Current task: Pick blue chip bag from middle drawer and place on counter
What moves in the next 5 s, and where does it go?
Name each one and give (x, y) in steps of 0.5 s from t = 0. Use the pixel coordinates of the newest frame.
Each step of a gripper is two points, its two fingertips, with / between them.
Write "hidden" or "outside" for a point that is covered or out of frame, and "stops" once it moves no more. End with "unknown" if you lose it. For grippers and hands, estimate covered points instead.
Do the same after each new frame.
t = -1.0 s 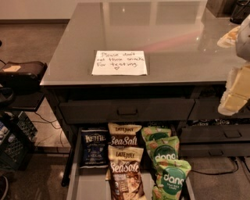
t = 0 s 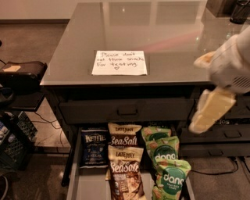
robot gripper: (194, 130)/(195, 63) (158, 147)/(163, 86) (147, 153)/(152, 93) (144, 162)/(148, 105) (132, 177)/(135, 125) (124, 179)/(127, 129) (116, 182)/(119, 134) (104, 181)/(107, 135) (92, 179)/(94, 136) (87, 178)/(86, 137) (85, 175)/(86, 136)

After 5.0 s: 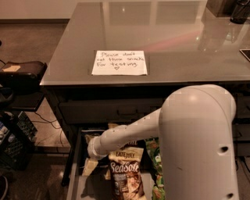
robot gripper: (85, 175)/(86, 136) (88, 172)/(89, 135) (91, 171)/(91, 134) (93, 171)/(93, 134) (96, 170)/(95, 134) (97, 170)/(97, 134) (97, 170)/(97, 135) (96, 165)/(97, 137) (95, 158)/(97, 144) (94, 158)/(97, 143) (92, 158)/(95, 143)

